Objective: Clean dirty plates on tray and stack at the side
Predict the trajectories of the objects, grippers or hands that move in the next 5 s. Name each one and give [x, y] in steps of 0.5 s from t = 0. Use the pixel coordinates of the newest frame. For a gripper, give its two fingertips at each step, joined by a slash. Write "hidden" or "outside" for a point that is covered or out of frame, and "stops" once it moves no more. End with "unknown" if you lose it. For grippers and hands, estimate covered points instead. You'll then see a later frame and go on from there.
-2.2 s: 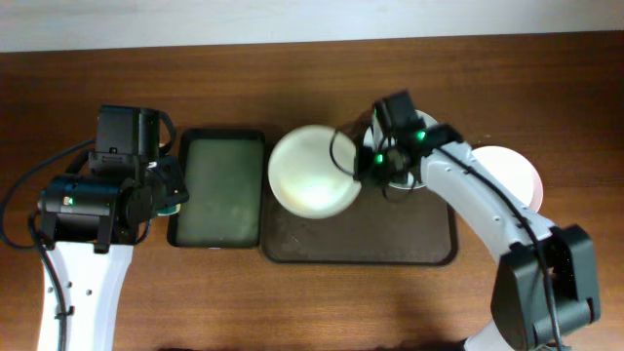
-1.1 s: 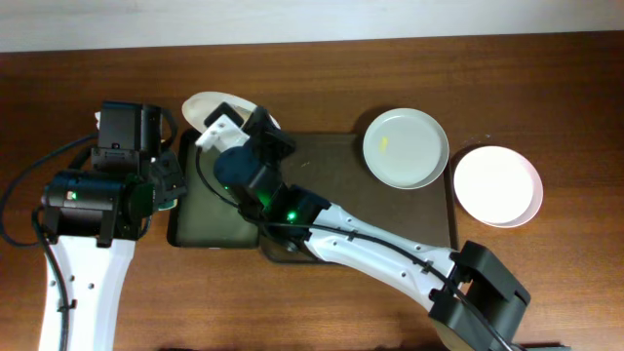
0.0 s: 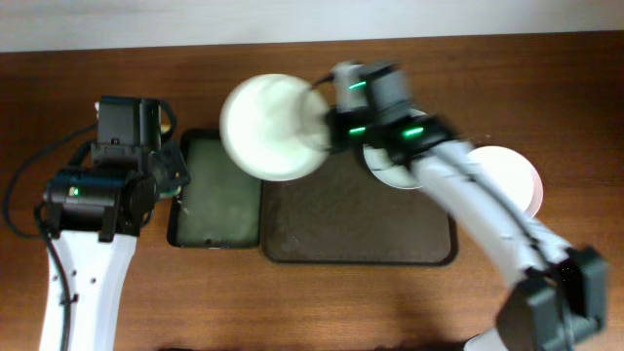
cream plate: [276, 127] [471, 148] [518, 169] [498, 182] stops
pale blue plate: [406, 148] [406, 148] [406, 148] [406, 148] [404, 148] [400, 147] [370, 187] [356, 202] [354, 204] [356, 189] [354, 191]
green and yellow sponge: [161, 164] [200, 160] [215, 159] [215, 159] [215, 159] [215, 159] [220, 160] [222, 161] [222, 162] [230, 156] [261, 137]
robot's left gripper: [156, 162]/[156, 162] [211, 154]/[211, 154] [215, 156]/[215, 156] [215, 156]/[215, 156] [215, 156]/[215, 156] [215, 156]/[215, 156] [220, 157]/[220, 157] [221, 158]/[221, 158] [222, 159]/[222, 159] [223, 151]/[223, 151] [262, 132]/[262, 132]
robot's right gripper: [336, 120]/[337, 120] [548, 159]/[548, 159] [542, 205]/[542, 205] [523, 195]/[536, 208] [456, 153]/[474, 158] [445, 154]/[446, 154] [412, 192]/[412, 193] [399, 181]/[416, 184] [391, 195]/[396, 195] [395, 192]/[396, 192] [391, 189]/[408, 191]

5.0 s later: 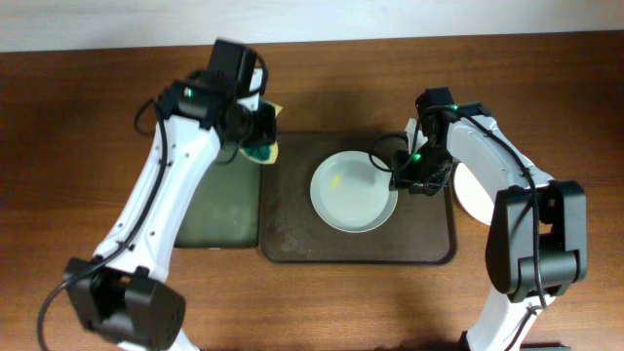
green and yellow sponge: [261, 137] [318, 162] [337, 169] [339, 175] [340, 181] [341, 187] [355, 189] [302, 174] [220, 159] [212, 184] [216, 185]
robot's left gripper: [262, 132]/[262, 132] [329, 165]/[329, 165] [341, 162]/[341, 162] [337, 173]/[337, 173] [341, 179]/[341, 179] [349, 187]/[349, 187] [370, 190]/[370, 190] [314, 119]/[314, 119] [218, 158]/[218, 158] [216, 180]/[216, 180] [197, 178]/[231, 175]
robot's right gripper: [391, 189]/[408, 191] [393, 192]/[407, 194] [398, 199]/[398, 199] [398, 199]/[398, 199] [398, 199]/[398, 199] [402, 200]/[402, 200] [402, 200]/[403, 200] [397, 199]/[403, 200] stops

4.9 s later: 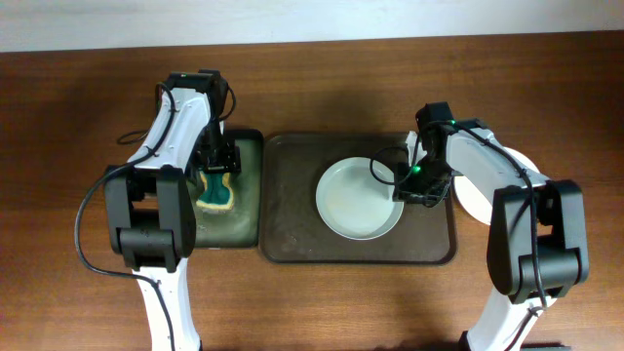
pale blue plate: [360, 198] [354, 175] [316, 152] [231, 164] [200, 150] [216, 191] [350, 158] [499, 178] [504, 184] [498, 184] [498, 184]
robot's left gripper: [198, 185]/[232, 182] [156, 99]/[213, 88] [151, 97]/[209, 86] stops
robot's right gripper: [394, 199]/[406, 201] [399, 202]/[399, 202] [348, 144]/[349, 144] [275, 147]/[275, 147] [237, 138]/[237, 138] [252, 166]/[252, 166] [375, 151]/[376, 151] [563, 202]/[564, 203] [537, 211]/[540, 214] [480, 183]/[499, 194] [371, 193]/[408, 185]

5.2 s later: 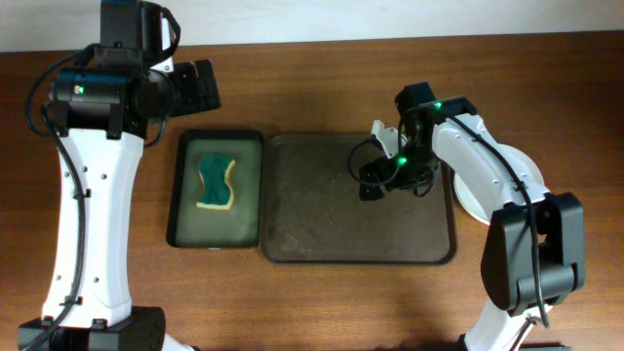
robot's left gripper: [151, 97]/[209, 86] [151, 97]/[209, 86] [151, 97]/[209, 86] [151, 98]/[209, 86] [151, 98]/[209, 86] [151, 98]/[209, 86] [151, 98]/[209, 86] [150, 97]/[209, 86] [76, 169]/[153, 151] [78, 223]/[146, 201] [73, 224]/[140, 221]
robot's right gripper: [363, 197]/[398, 187] [362, 195]/[397, 185] [396, 166]/[448, 135] [473, 200]/[552, 181] [424, 212]/[478, 197] [417, 221]/[467, 206] stops

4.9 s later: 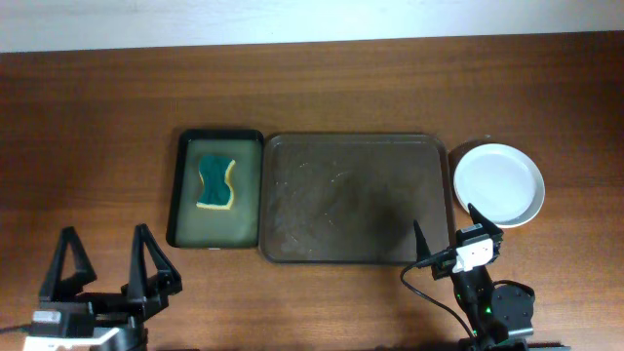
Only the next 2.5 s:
robot's left gripper: [70, 223]/[137, 218] [140, 214]/[191, 206] [159, 226]/[207, 218] stops

